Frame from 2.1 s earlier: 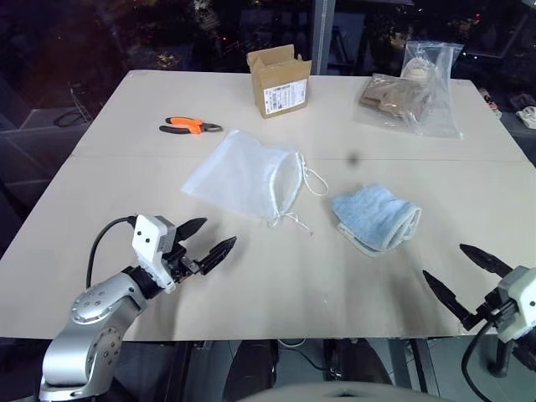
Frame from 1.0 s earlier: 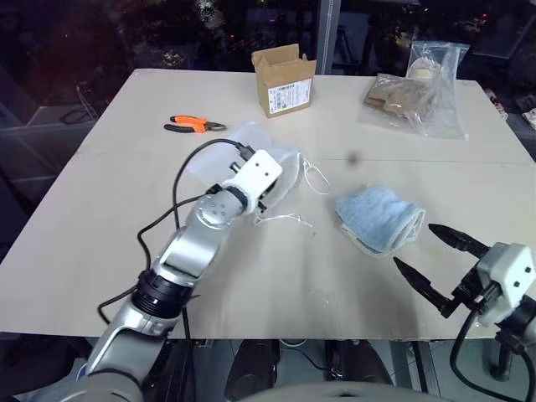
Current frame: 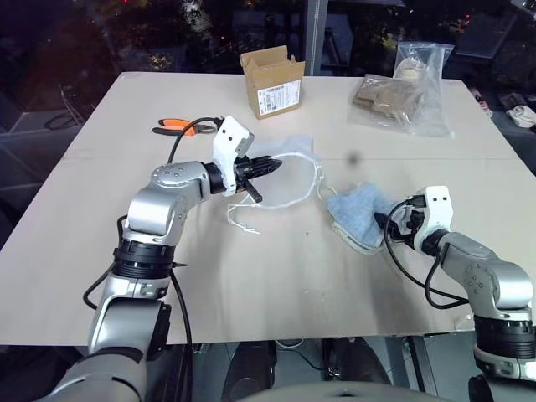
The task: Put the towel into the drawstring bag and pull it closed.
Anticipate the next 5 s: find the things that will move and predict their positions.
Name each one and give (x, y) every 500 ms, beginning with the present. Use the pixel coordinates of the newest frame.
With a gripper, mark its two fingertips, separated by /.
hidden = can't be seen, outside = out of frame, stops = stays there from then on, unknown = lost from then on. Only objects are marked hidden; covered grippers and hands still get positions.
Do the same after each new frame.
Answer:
white mesh drawstring bag: (272, 170) (287, 170) (297, 166) (282, 145) (267, 153) (274, 157) (253, 137) (237, 117) (253, 138) (269, 159) (267, 166)
light blue towel: (365, 217) (331, 217) (298, 214) (296, 199) (293, 195) (293, 206) (288, 191) (287, 171) (293, 196) (299, 221) (297, 226)
left gripper: (281, 161)/(282, 162) (297, 164)/(299, 165) (308, 172)/(310, 173) (297, 193)/(299, 195) (305, 198)/(306, 200) (295, 187)/(297, 189) (292, 189)/(293, 191) (297, 188)/(299, 190) (300, 194)/(301, 197) (302, 201)/(304, 204) (297, 201)/(299, 204)
right gripper: (373, 214)/(379, 210) (338, 209)/(342, 207) (307, 202)/(311, 201) (312, 194)/(316, 190) (306, 200)/(314, 194) (296, 211)/(319, 201) (289, 192)/(298, 187) (302, 179)/(306, 176) (300, 198)/(305, 195) (299, 217)/(305, 214) (294, 222)/(299, 220)

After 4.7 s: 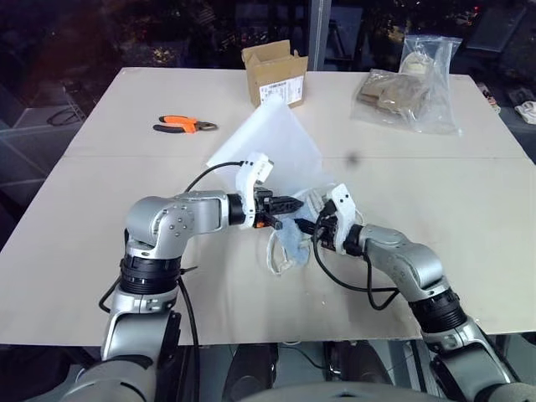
white mesh drawstring bag: (272, 163) (264, 167) (262, 164) (258, 157) (247, 167) (241, 187) (239, 181) (228, 169) (221, 168) (225, 167) (241, 161)
light blue towel: (298, 224) (297, 227) (292, 226) (288, 217) (283, 203) (272, 205) (273, 210) (270, 214) (264, 211) (260, 204) (254, 199)
left gripper: (302, 202)/(304, 204) (293, 201)/(295, 203) (289, 203)/(290, 205) (275, 203)/(277, 205) (272, 212)/(272, 216) (287, 228)/(287, 232) (292, 210)/(293, 213) (288, 202)/(290, 205) (275, 198)/(276, 201) (259, 182)/(260, 184) (256, 173)/(257, 175)
right gripper: (294, 220)/(300, 218) (293, 223)/(299, 222) (288, 223)/(292, 221) (285, 210)/(289, 207) (281, 198)/(285, 194) (276, 207)/(280, 203) (278, 215)/(282, 211) (271, 218)/(274, 214) (268, 217)/(277, 206) (275, 214)/(294, 193) (283, 202)/(294, 191)

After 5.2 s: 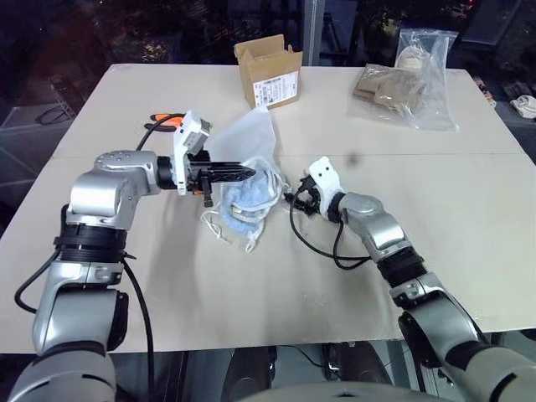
white mesh drawstring bag: (245, 159) (249, 159) (250, 156) (249, 156) (251, 143) (253, 127) (245, 94) (266, 105) (296, 122) (321, 132) (323, 131)
light blue towel: (250, 199) (246, 191) (245, 196) (244, 196) (244, 165) (244, 127) (242, 86) (260, 90) (288, 116) (312, 134) (319, 132)
left gripper: (255, 171)/(255, 173) (253, 160)/(255, 162) (185, 196)/(198, 209) (199, 193)/(210, 208) (192, 153)/(201, 166) (182, 101)/(187, 109) (159, 36)/(162, 40) (172, 39)/(174, 43) (160, 66)/(163, 69) (145, 74)/(148, 76) (242, 167)/(245, 169)
right gripper: (283, 197)/(287, 193) (312, 183)/(316, 181) (306, 181)/(309, 178) (311, 178)/(314, 176) (328, 150)/(332, 147) (351, 114)/(354, 110) (382, 75)/(385, 70) (416, 25)/(420, 20) outside outside (374, 199)/(379, 196)

